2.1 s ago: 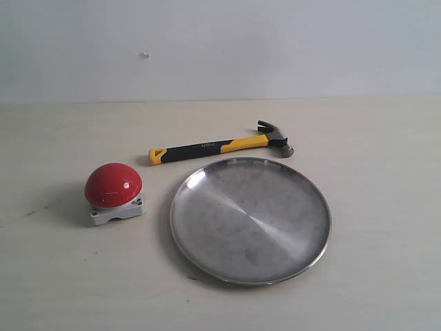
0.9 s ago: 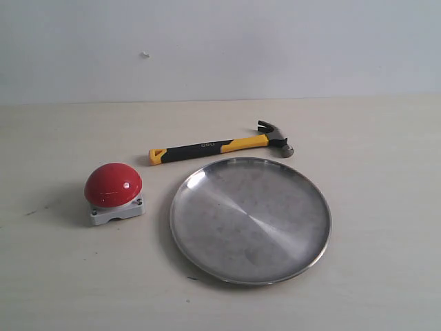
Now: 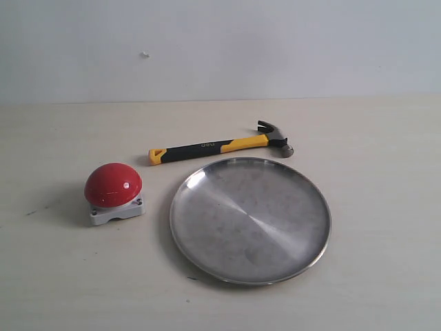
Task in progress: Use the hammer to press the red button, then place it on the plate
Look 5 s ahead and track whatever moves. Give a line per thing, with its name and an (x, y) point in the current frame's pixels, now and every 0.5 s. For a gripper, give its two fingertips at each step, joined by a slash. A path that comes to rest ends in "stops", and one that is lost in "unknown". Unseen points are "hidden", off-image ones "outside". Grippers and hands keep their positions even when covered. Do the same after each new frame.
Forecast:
robot's left gripper: outside outside outside outside (143, 2)/(144, 2) (169, 13)/(169, 13) (196, 38)/(196, 38) (212, 70)/(212, 71) (208, 117)/(212, 125) (196, 131)/(203, 159) (199, 126)/(205, 154)

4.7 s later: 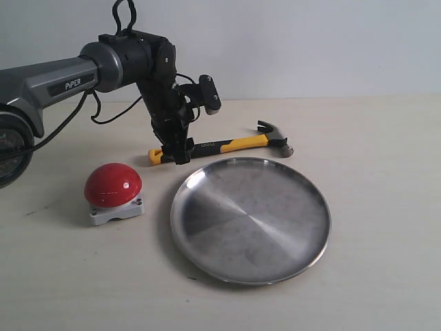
black and yellow claw hammer: (225, 146) (225, 146) (225, 144) (223, 144) (223, 142) (224, 141) (226, 134) (234, 131) (242, 132) (245, 134) (253, 137)
robot's left gripper: (198, 127)/(205, 155) (200, 122)/(205, 151) (193, 133)/(197, 155) (193, 141)/(195, 156) (195, 136)/(198, 152) (193, 131)/(197, 147) (198, 128)/(202, 144) (210, 110)/(216, 126) (217, 111)/(224, 126) (219, 115)/(225, 130) (229, 118)/(236, 132)
robot's right gripper: outside outside outside outside outside outside outside outside outside outside (337, 133)/(337, 124)

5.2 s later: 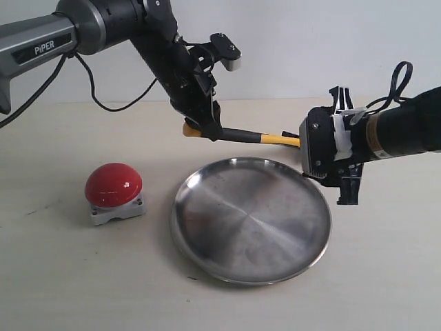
black and yellow claw hammer: (258, 139) (262, 140) (267, 139) (273, 137) (277, 138) (289, 129) (312, 115) (327, 63) (339, 73) (340, 94) (351, 115)
robot's left gripper: (233, 118)/(240, 132) (235, 119)/(243, 133) (242, 119)/(250, 133) (248, 116)/(256, 129) (249, 118)/(257, 130) (247, 101)/(267, 128) (253, 53)/(279, 82) (266, 53)/(280, 61) (255, 15)/(255, 15) (255, 14)/(255, 14) (269, 32)/(269, 32)
robot's right gripper: (316, 175)/(315, 134) (296, 158)/(298, 120) (289, 157)/(291, 122) (293, 146)/(295, 132) (293, 151)/(294, 140) (313, 127)/(312, 117) (343, 104)/(340, 93) (348, 72)/(350, 57) (358, 90)/(364, 77) (366, 104)/(361, 91) (349, 81)/(338, 70)

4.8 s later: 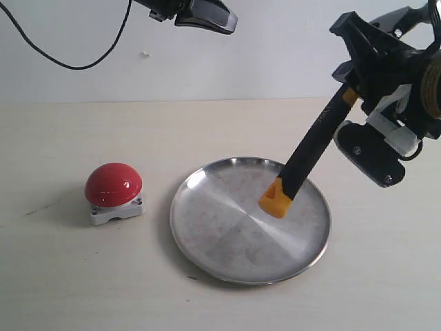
black and yellow claw hammer: (338, 109) (369, 124) (387, 133) (386, 130) (394, 126) (404, 113) (402, 118) (396, 127) (392, 124) (374, 107) (336, 77)
robot's left gripper: (258, 17)/(259, 17) (271, 58)/(271, 58) (332, 108)/(338, 107) (356, 113)/(384, 110) (369, 127)/(412, 130) (357, 128)/(402, 134) (401, 130)/outside (428, 160)/outside (432, 161)/outside (406, 136)/(431, 138) (342, 95)/(360, 99)
robot's right gripper: (357, 77)/(347, 66) (425, 86)/(412, 76) (417, 80)/(406, 67) (415, 77)/(405, 64) (418, 78)/(408, 64) (434, 60)/(428, 42) (415, 63)/(409, 46) (413, 63)/(407, 46) (412, 64)/(406, 48) (410, 83)/(398, 32) outside

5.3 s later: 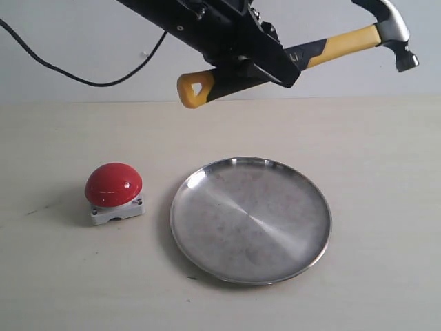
black and yellow claw hammer: (303, 57) (231, 19) (148, 58) (66, 143) (18, 176) (21, 186) (18, 161) (17, 153) (21, 157) (41, 191) (18, 132)
red dome button on grey base: (114, 193) (114, 193) (114, 193) (114, 193) (114, 193) (114, 193) (114, 193) (114, 193) (117, 193) (130, 196) (133, 197)
robot's left gripper: (310, 61)/(326, 68) (237, 17)/(253, 29) (148, 44)/(167, 60) (54, 164)/(73, 180) (14, 192)/(34, 199) (16, 199)/(36, 206) (12, 179)/(32, 187) (11, 171)/(32, 178) (22, 175)/(43, 182) (40, 198)/(59, 204) outside/(12, 145)
robot's right gripper: outside outside (433, 109)/(434, 109) (409, 165)/(410, 165) stops

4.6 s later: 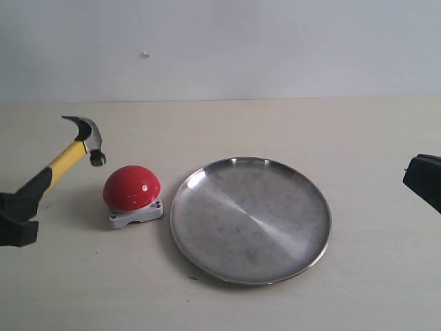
black and yellow claw hammer: (39, 185) (15, 124) (36, 102) (110, 135) (147, 149) (185, 148) (242, 156) (239, 163) (237, 170) (236, 180) (235, 191)
robot's left gripper: (35, 190)/(55, 195) outside/(11, 145) (21, 111)/(41, 114) (117, 136)/(135, 137) (162, 150)/(179, 152) (198, 163)/(215, 162) (263, 163)/(278, 160) (265, 176)/(279, 171) (254, 174)/(266, 168) (254, 194)/(266, 189) (254, 198)/(266, 194)

